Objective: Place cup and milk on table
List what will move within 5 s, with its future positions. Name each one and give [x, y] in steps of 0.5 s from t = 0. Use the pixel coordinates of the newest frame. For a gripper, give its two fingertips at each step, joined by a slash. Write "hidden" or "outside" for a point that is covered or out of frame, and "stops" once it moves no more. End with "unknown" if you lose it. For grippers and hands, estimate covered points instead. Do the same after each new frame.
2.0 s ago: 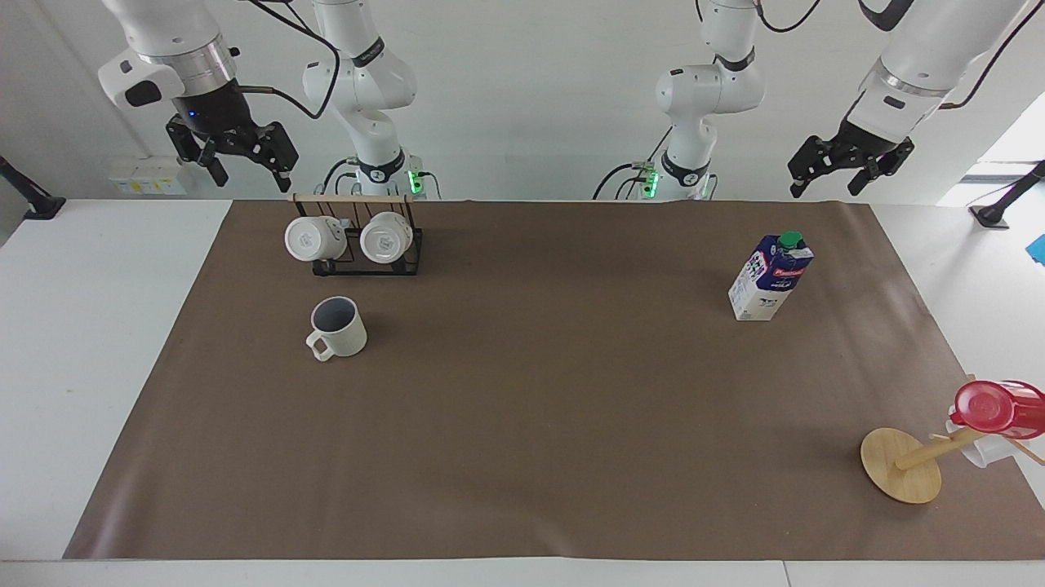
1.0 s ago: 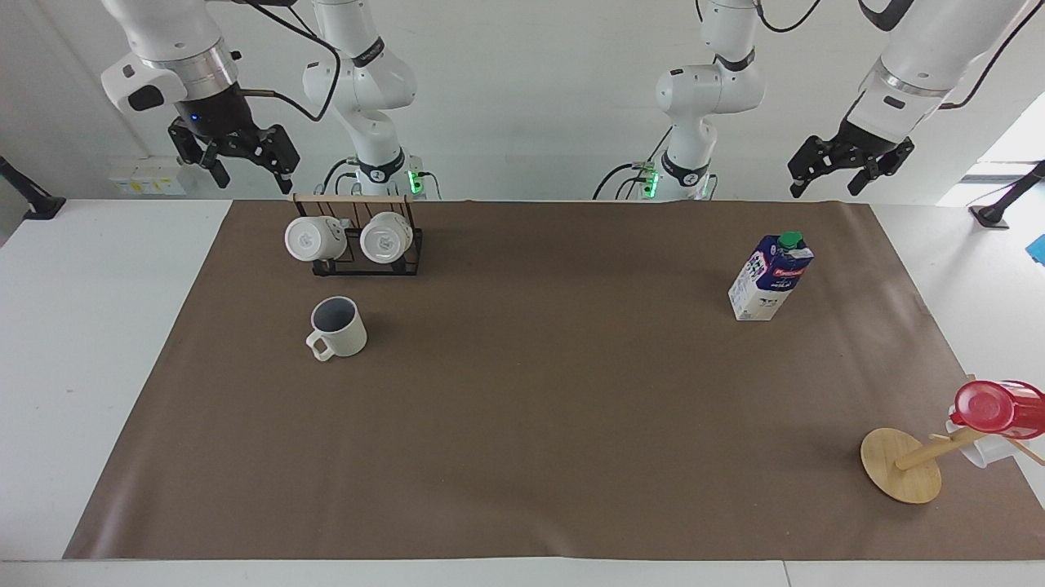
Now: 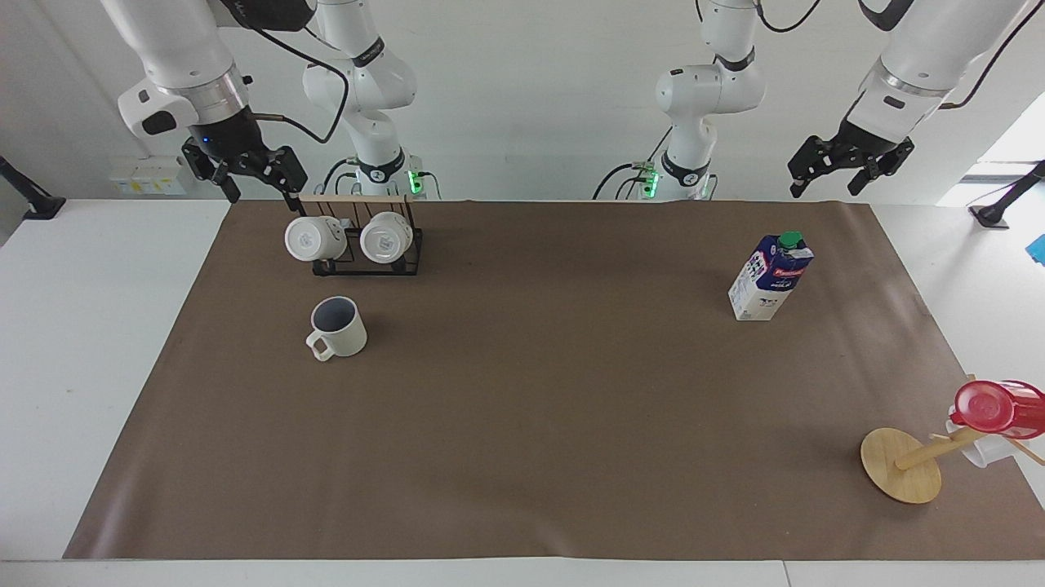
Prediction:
white mug with dark interior: [336, 328] [336, 328] [336, 328] [336, 328] [336, 328] [336, 329] [332, 334] [326, 340] [351, 336] [425, 320] [484, 308]
robot's right gripper: [238, 200]/[294, 208] [296, 261]/[346, 271] [319, 305]/[364, 318] [332, 321]/[373, 335] [330, 325]/[370, 339] [337, 333]/[366, 343] [346, 340]/[348, 341] [343, 345]/[345, 345] [369, 340]/[370, 341] [439, 326]/[441, 327] [504, 315]/[505, 316]

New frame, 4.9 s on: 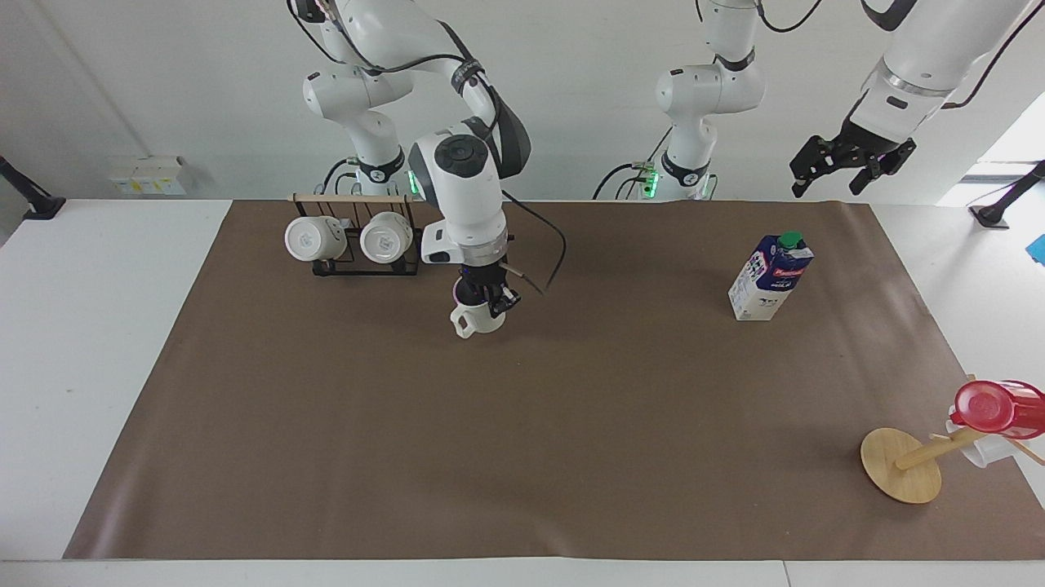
white mug with dark interior: [477, 307] [513, 313] stops
robot's left gripper: [800, 193]/[854, 190] [793, 194]/[844, 191] [788, 219]/[837, 216] [777, 238]/[825, 236] [769, 248]/[817, 247] [768, 249]/[817, 251] [763, 252]/[811, 254] [762, 251]/[810, 254] [762, 251]/[809, 254] [767, 254]/[800, 256] [773, 256]/[795, 257]
robot's right gripper: [494, 314]/[495, 315] [527, 322]/[529, 324] [532, 322]/[533, 323] [530, 322]/[531, 323] [521, 313]/[544, 330] [487, 282]/[527, 302] [428, 253]/[475, 269] [342, 233]/[390, 247] [266, 233]/[316, 245] [244, 231]/[296, 240] [224, 194]/[280, 203]

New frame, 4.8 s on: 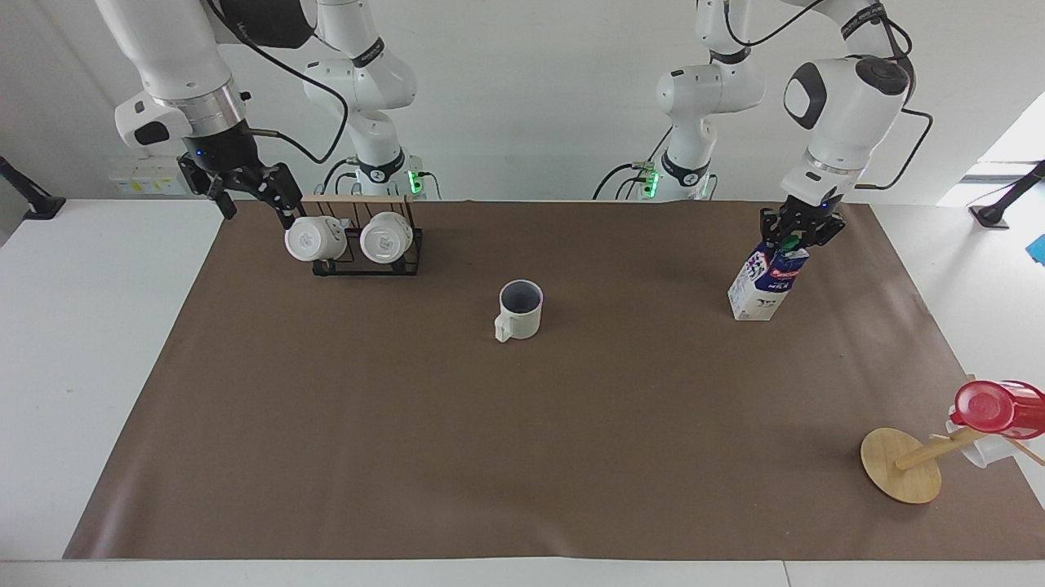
blue and white milk carton: [767, 277] [756, 271] [742, 264] [681, 260] [628, 270] [602, 278] [589, 286] stops
robot's left gripper: [772, 256]/[795, 257] [782, 249]/[806, 250] [744, 239]/[767, 238] [684, 231]/[707, 230] [630, 245]/[652, 245] [601, 254]/[622, 252] [585, 265]/[606, 264] [583, 268]/[604, 266] [577, 267]/[606, 264] [569, 263]/[615, 259] [585, 241]/[634, 234]
robot's right gripper: [232, 214]/[287, 223] [218, 170]/[275, 180] [220, 188]/[278, 198] [219, 189]/[277, 197] [214, 189]/[272, 198] [215, 189]/[272, 198] [216, 188]/[274, 197] [228, 189]/[284, 196] stops

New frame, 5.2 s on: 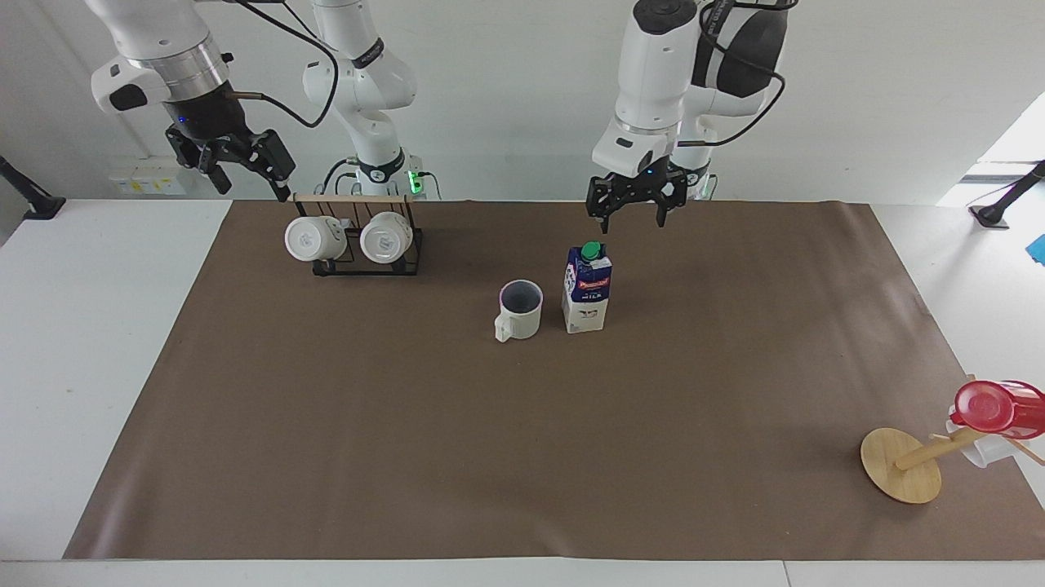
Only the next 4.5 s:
robot's left gripper: [609, 232]/[660, 225] [729, 225]/[785, 221] [769, 215]/[825, 210] [791, 213]/[847, 206] [787, 209]/[843, 203] [777, 207]/[833, 204] [777, 205]/[832, 203] [781, 204]/[836, 202] [773, 203]/[829, 201] [770, 202]/[826, 200]

